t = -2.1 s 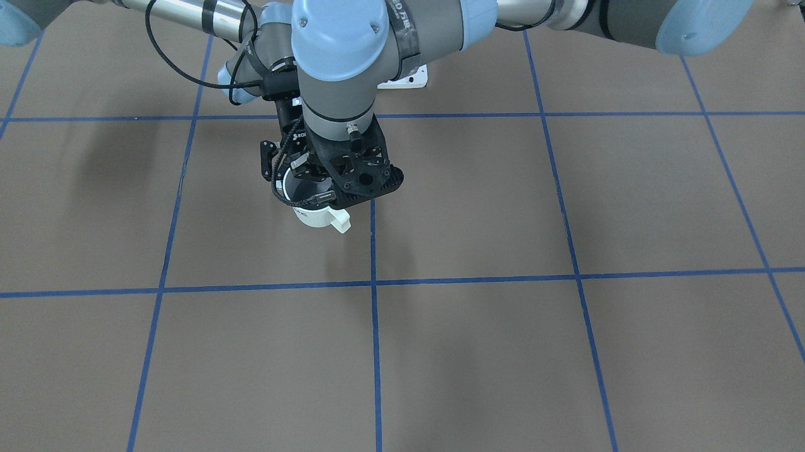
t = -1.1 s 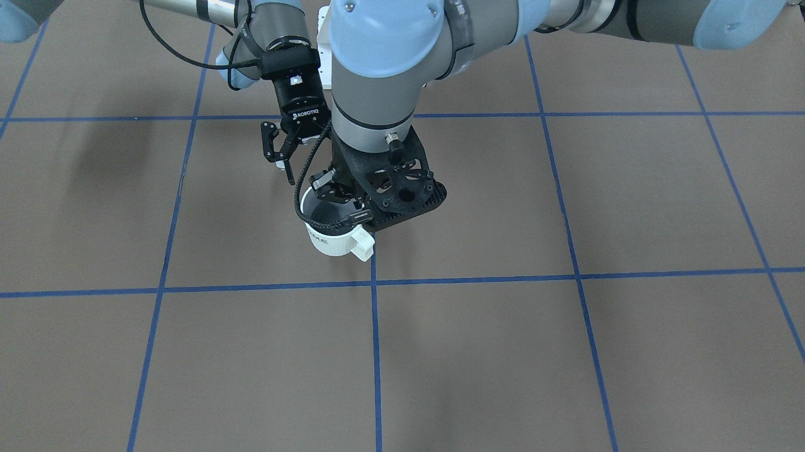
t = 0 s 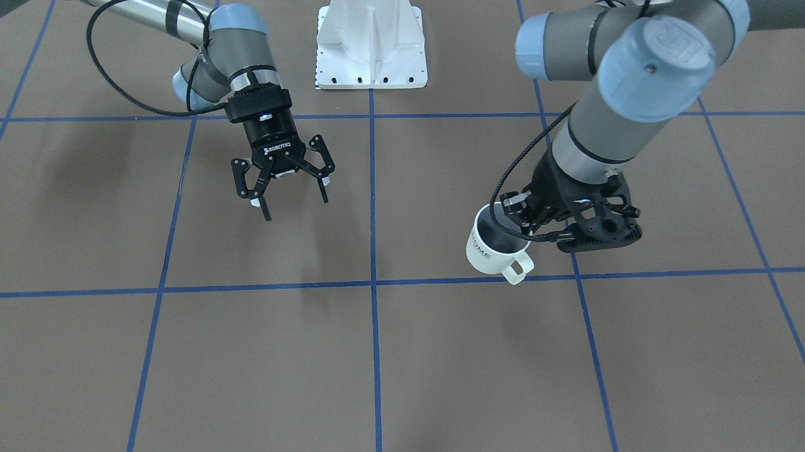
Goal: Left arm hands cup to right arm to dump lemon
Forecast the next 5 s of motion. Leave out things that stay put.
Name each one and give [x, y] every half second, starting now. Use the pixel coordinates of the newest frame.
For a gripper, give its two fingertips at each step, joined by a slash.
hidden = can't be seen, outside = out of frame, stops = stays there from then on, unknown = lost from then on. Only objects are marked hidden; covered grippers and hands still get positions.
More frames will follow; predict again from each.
white mug: [498, 242] [570, 230] [617, 213] [649, 194] [657, 188] stops
robot's left gripper: [530, 230]/[528, 230] [610, 230]/[607, 230] [664, 202]/[662, 201] [684, 189]/[682, 189] [691, 184]/[689, 184] [691, 185]/[690, 185] [690, 183]/[682, 183] [717, 182]/[681, 178] [796, 177]/[747, 171] outside/[774, 169] outside/[789, 174]
robot's right gripper: [324, 204]/[270, 221] [272, 249]/[215, 269] [205, 266]/[149, 288] [91, 257]/[31, 279] [21, 223]/outside [6, 208]/outside [7, 208]/outside [5, 208]/outside outside outside outside

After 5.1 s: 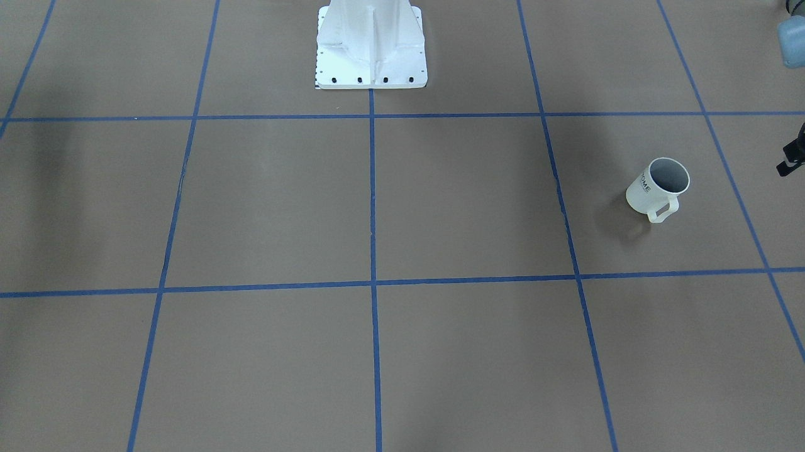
robot's left gripper: outside/[789, 175] outside/[792, 180] outside/[787, 180] outside/[787, 178] outside stops

